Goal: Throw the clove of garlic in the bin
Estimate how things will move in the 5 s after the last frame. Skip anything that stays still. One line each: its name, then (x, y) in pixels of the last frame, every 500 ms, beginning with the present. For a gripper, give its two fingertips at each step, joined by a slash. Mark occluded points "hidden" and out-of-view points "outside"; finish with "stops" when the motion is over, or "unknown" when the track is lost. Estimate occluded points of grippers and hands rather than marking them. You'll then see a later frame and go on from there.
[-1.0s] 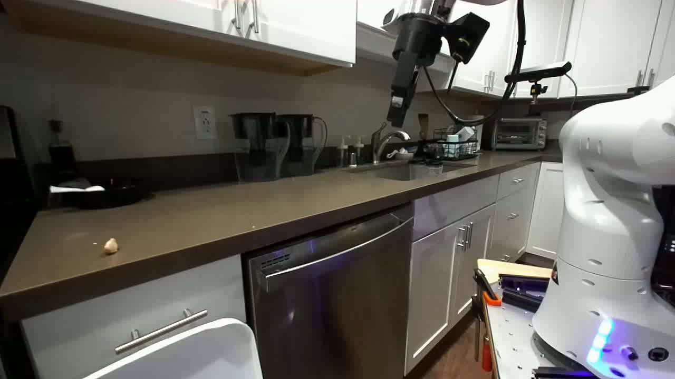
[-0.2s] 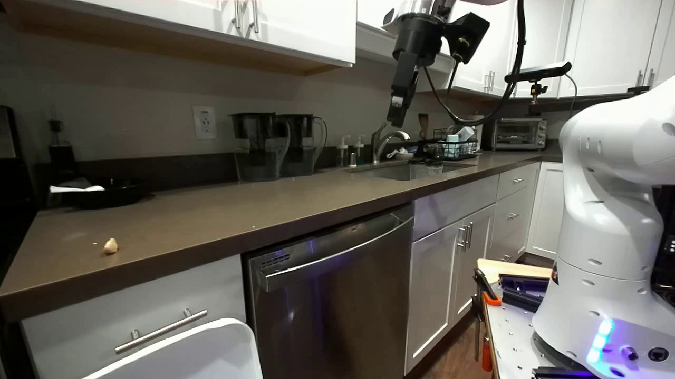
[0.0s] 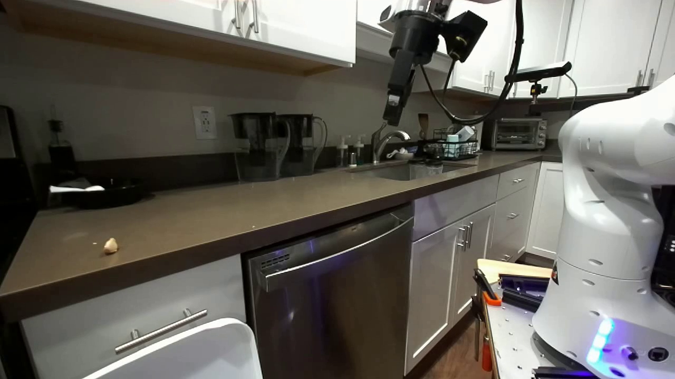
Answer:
gripper: (393, 126)/(389, 122) (355, 116)/(350, 113) (297, 123)/(285, 122) (244, 138)/(227, 140) (245, 137)/(228, 139) (210, 148)/(189, 152) (149, 160)/(119, 166) (123, 191)/(91, 201) (112, 219)/(84, 232) (115, 238)/(94, 251) (114, 251)/(105, 257)

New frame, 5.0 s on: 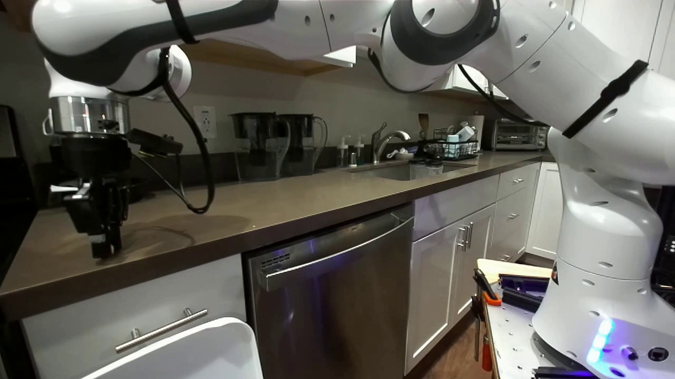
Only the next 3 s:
garlic clove: (109, 247) (88, 240) hidden (44, 218) (67, 200) hidden hidden
gripper: (114, 251)/(105, 257) (95, 244)/(86, 249) (46, 218)/(34, 221) (53, 229)/(43, 232) (84, 200)/(75, 198) (121, 158)/(116, 148) (145, 136)/(143, 111)

